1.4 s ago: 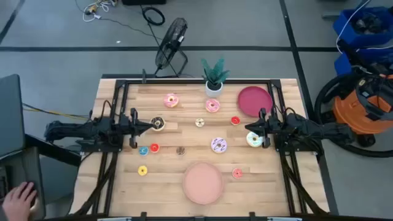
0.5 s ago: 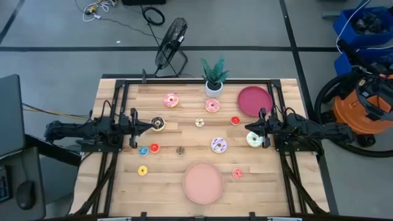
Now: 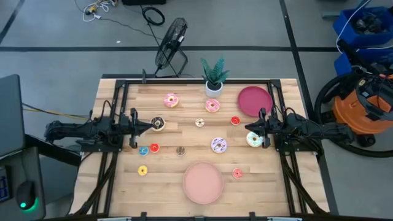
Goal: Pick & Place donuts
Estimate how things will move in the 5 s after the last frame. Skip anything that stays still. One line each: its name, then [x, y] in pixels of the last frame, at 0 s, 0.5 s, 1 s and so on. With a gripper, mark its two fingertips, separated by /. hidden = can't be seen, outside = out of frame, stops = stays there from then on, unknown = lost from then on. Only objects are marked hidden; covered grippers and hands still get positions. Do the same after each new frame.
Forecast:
robot's right gripper: [245, 127]/[245, 126] [245, 127]/[245, 125] [247, 120]/[247, 119] [239, 125]/[242, 118] [237, 125]/[242, 114] [232, 124]/[237, 113] [231, 124]/[236, 115] [232, 114]/[236, 109] [247, 95]/[253, 93] [248, 93]/[255, 92] [248, 92]/[258, 90]

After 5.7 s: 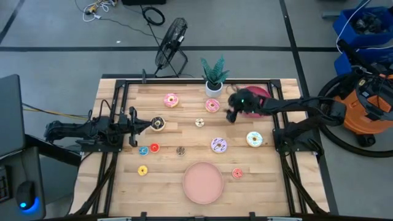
large purple donut: [219, 145] [219, 145] [219, 145] [216, 147] [213, 151] [209, 155] [207, 157] [204, 160] [199, 168] [193, 172] [192, 172]
robot's left gripper: [152, 123]/[152, 123] [152, 123]/[152, 123] [152, 123]/[152, 123] [152, 123]/[152, 123] [152, 123]/[152, 123] [152, 123]/[152, 123] [152, 123]/[152, 123] [152, 123]/[152, 123] [152, 126]/[152, 126] [153, 133]/[153, 133] [156, 134]/[156, 135]
robot's right gripper: [222, 112]/[227, 104] [220, 145]/[218, 133] [225, 150]/[224, 135] [219, 154]/[216, 139] [216, 153]/[213, 141] [214, 156]/[210, 146] [210, 157]/[207, 151] [206, 157]/[205, 155] [196, 176]/[196, 175] [192, 171]/[192, 170] [192, 172]/[190, 165]

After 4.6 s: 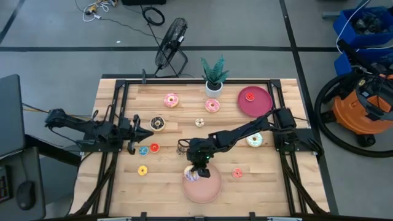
robot's left gripper: [154, 133]/[154, 133] [156, 135]/[156, 135] [158, 135]/[158, 136] [160, 131]/[160, 131] stops
robot's right gripper: [192, 171]/[191, 169] [192, 169]/[190, 161] [209, 147]/[209, 137] [221, 144]/[222, 136] [201, 135]/[203, 124] [195, 127]/[199, 115] [198, 126]/[200, 118] [205, 122]/[206, 118] [247, 103]/[250, 101] [255, 92]/[259, 92] [256, 93]/[261, 92]

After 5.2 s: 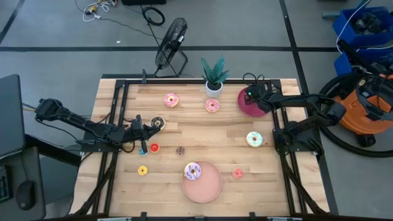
large chocolate donut: [157, 123] [157, 123] [157, 123] [157, 123] hidden hidden [162, 124] [178, 124] [199, 136] [205, 150] [208, 162]
robot's left gripper: [160, 129]/[161, 129] [160, 129]/[161, 129] [160, 129]/[161, 129] [165, 125]/[165, 125] [165, 114]/[167, 116] [149, 118]/[158, 123] [152, 121]/[159, 124] [168, 119]/[171, 121] [199, 132]/[200, 135] [209, 146]/[209, 149] [208, 155]/[208, 158]
robot's right gripper: [256, 93]/[264, 92] [257, 92]/[266, 91] [242, 96]/[251, 92] [219, 133]/[223, 125] [222, 141]/[225, 132] [223, 145]/[226, 136] [223, 145]/[226, 136] [223, 145]/[226, 136] [225, 150]/[228, 140] [228, 153]/[231, 143] [228, 153]/[231, 143]

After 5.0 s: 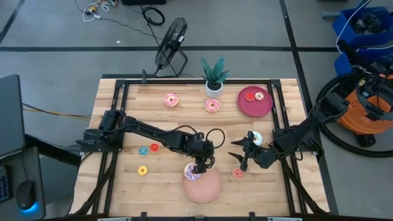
small pink donut: [237, 173] [237, 173] [237, 173] [237, 173] [237, 173] [237, 173] [237, 173] [236, 172] [236, 166] [238, 139] [241, 112]
robot's left gripper: [208, 155]/[208, 158] [208, 158]/[208, 162] [207, 156]/[207, 165] [202, 147]/[203, 158] [174, 140]/[179, 148] [170, 134]/[174, 140] [173, 129]/[177, 135] [173, 128]/[178, 134] [173, 130]/[178, 136] [170, 129]/[175, 134] [170, 129]/[175, 134]
robot's right gripper: [228, 153]/[231, 143] [228, 153]/[231, 143] [228, 153]/[231, 143] [228, 153]/[231, 143] [230, 149]/[233, 140] [230, 163]/[230, 153] [239, 177]/[235, 167] [237, 179]/[233, 170] [233, 167]/[233, 166] [238, 117]/[238, 116] [243, 97]/[244, 97]

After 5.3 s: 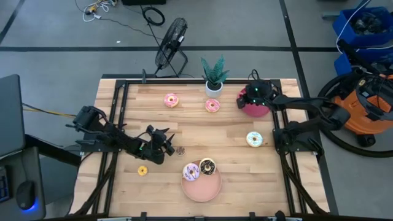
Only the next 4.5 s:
robot's right gripper: [240, 95]/[241, 95] [240, 95]/[241, 95] [241, 94]/[243, 93] [243, 94]/[246, 92] [242, 94]/[248, 90] [218, 117]/[221, 109] [229, 154]/[229, 146] [246, 147]/[248, 141] [254, 145]/[256, 140] [252, 146]/[256, 138]

